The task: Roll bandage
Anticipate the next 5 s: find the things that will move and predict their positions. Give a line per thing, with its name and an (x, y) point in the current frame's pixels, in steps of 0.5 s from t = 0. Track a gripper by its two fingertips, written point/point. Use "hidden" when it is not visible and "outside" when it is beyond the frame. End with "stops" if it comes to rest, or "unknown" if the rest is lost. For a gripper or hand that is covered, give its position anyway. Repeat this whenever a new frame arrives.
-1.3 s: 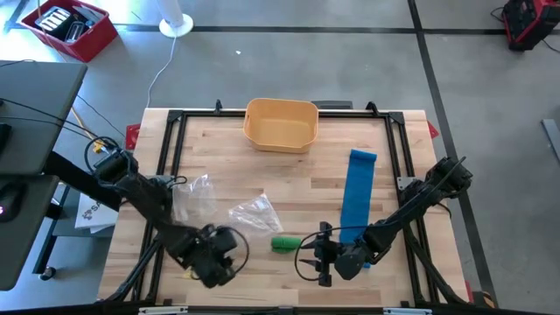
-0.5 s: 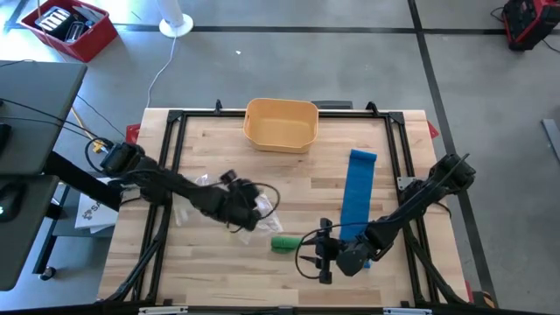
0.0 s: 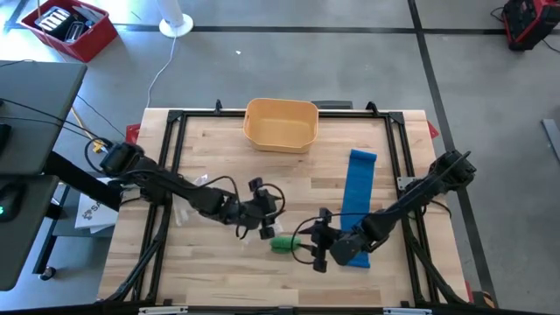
green bandage roll: (286, 244) (286, 244) (286, 244) (286, 244) (286, 242) (291, 229) (295, 222) (302, 238) (304, 239) (303, 239) (298, 238)
clear plastic bag: (255, 217) (255, 217) (255, 217) (255, 217) (256, 217) (257, 215) (266, 214) (266, 204) (264, 201) (266, 201) (273, 207)
robot's left gripper: (282, 198)/(285, 209) (240, 227)/(243, 237) (235, 229)/(239, 239) (257, 209)/(260, 218) (254, 219)/(257, 229) (248, 210)/(252, 218) (259, 200)/(261, 204) (272, 211)/(272, 214) (263, 217)/(261, 227) (262, 217)/(262, 222) (266, 215)/(266, 215)
robot's right gripper: (296, 243)/(298, 232) (294, 231)/(297, 222) (299, 243)/(301, 233) (300, 246)/(300, 231) (291, 251)/(290, 237) (306, 230)/(306, 228) (302, 224)/(302, 222) (311, 243)/(312, 241) (312, 243)/(312, 241) (311, 242)/(311, 240) (304, 247)/(305, 245)

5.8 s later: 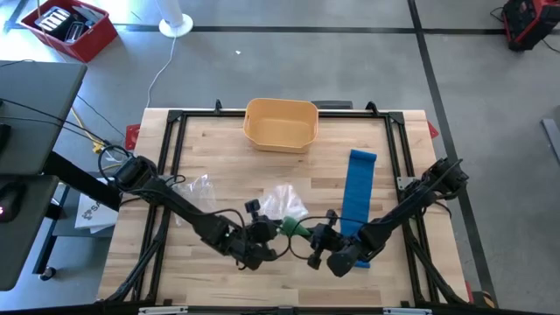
green bandage roll: (295, 228) (293, 237) (291, 242) (292, 228) (291, 220) (289, 217) (286, 215) (283, 221) (280, 232) (278, 239) (275, 247)
clear plastic bag: (282, 206) (288, 203) (291, 219) (287, 210) (281, 200) (280, 202) (279, 204) (281, 214) (284, 229) (281, 238) (278, 246)
robot's left gripper: (282, 221)/(282, 221) (285, 219)/(285, 219) (284, 217)/(284, 217) (285, 219)/(285, 219) (290, 226)/(290, 226) (292, 229)/(292, 229) (291, 229)/(291, 229) (284, 230)/(284, 230) (280, 231)/(280, 231) (274, 239)/(274, 239) (273, 242)/(273, 242)
robot's right gripper: (300, 231)/(300, 229) (299, 242)/(300, 240) (294, 246)/(295, 244) (299, 230)/(300, 228) (294, 225)/(295, 223) (292, 220)/(293, 219) (286, 222)/(289, 217) (289, 240)/(293, 231) (307, 273)/(306, 259) (311, 249)/(314, 236) (296, 250)/(296, 246)

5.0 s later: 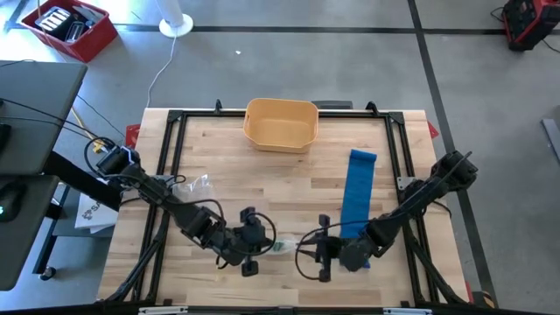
robot's left gripper: (273, 242)/(273, 242) (278, 220)/(278, 230) (303, 238)/(300, 251) (296, 235)/(295, 245) (293, 240)/(293, 240) (293, 240)/(293, 241) (293, 241)/(293, 241) (291, 241)/(291, 241) (291, 243)/(291, 243) (292, 245)/(292, 245) (293, 240)/(293, 240)
robot's right gripper: (296, 250)/(296, 246) (302, 245)/(302, 244) (301, 240)/(301, 240) (304, 245)/(304, 245) (305, 247)/(306, 241) (301, 241)/(301, 239) (296, 246)/(297, 239) (311, 247)/(312, 237) (305, 250)/(305, 244) (309, 245)/(310, 237) (306, 248)/(306, 237)

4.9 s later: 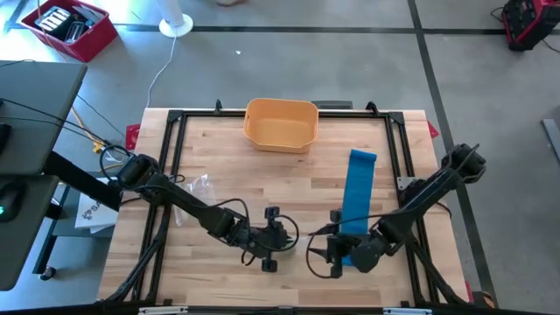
robot's left gripper: (293, 241)/(293, 241) (293, 240)/(293, 240) (293, 240)/(293, 240) (293, 240)/(293, 240) (294, 239)/(294, 239) (291, 240)/(291, 240) (291, 240)/(291, 240) (301, 239)/(300, 247) (306, 247)/(306, 249) (304, 248)/(304, 249) (305, 250)/(304, 255)
robot's right gripper: (308, 248)/(308, 236) (300, 238)/(300, 238) (297, 239)/(297, 236) (303, 242)/(303, 236) (293, 243)/(293, 239) (311, 241)/(312, 232) (302, 245)/(302, 241) (305, 245)/(305, 245) (305, 247)/(305, 247) (307, 250)/(307, 250) (307, 251)/(307, 251)

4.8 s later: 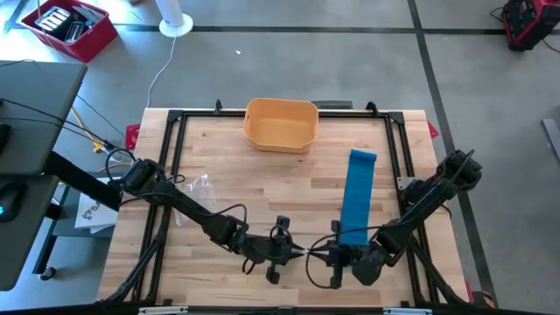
green bandage roll: (282, 252) (282, 252) (282, 254) (283, 257) (285, 263) (289, 264) (290, 263) (278, 261) (276, 257) (284, 256) (284, 258)
robot's left gripper: (305, 250)/(304, 254) (307, 252)/(306, 254) (304, 251)/(303, 252) (295, 247)/(295, 248) (296, 251)/(296, 252) (299, 253)/(299, 254) (299, 253)/(299, 254) (288, 248)/(288, 249) (287, 248)/(287, 249) (288, 249)/(288, 250) (278, 244)/(278, 247)
robot's right gripper: (307, 251)/(307, 251) (307, 253)/(307, 253) (307, 254)/(307, 254) (307, 253)/(307, 253) (304, 259)/(304, 250) (306, 260)/(305, 252) (301, 256)/(301, 253) (302, 251)/(302, 251) (296, 251)/(296, 248) (290, 248)/(290, 247) (295, 247)/(295, 247)

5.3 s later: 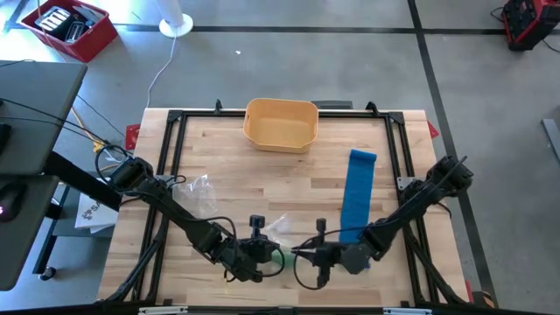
green bandage roll: (281, 259) (286, 255) (282, 253) (277, 255) (277, 258) (278, 253) (284, 257) (292, 252) stops
clear plastic bag: (279, 241) (283, 239) (282, 239) (278, 244) (276, 248) (277, 247) (283, 248) (291, 248) (296, 251) stops
robot's left gripper: (279, 244)/(279, 245) (273, 223)/(274, 228) (268, 221)/(270, 227) (271, 227)/(271, 227) (283, 237)/(283, 237) (283, 239)/(283, 239) (294, 233)/(292, 244) (304, 240)/(303, 249) (298, 241)/(297, 250) (304, 238)/(302, 251) (304, 231)/(302, 245)
robot's right gripper: (292, 250)/(292, 248) (288, 241)/(289, 233) (294, 251)/(294, 242) (302, 248)/(303, 240) (302, 242)/(304, 234) (295, 242)/(295, 237) (298, 238)/(298, 238) (307, 245)/(307, 245) (308, 252)/(308, 251) stops

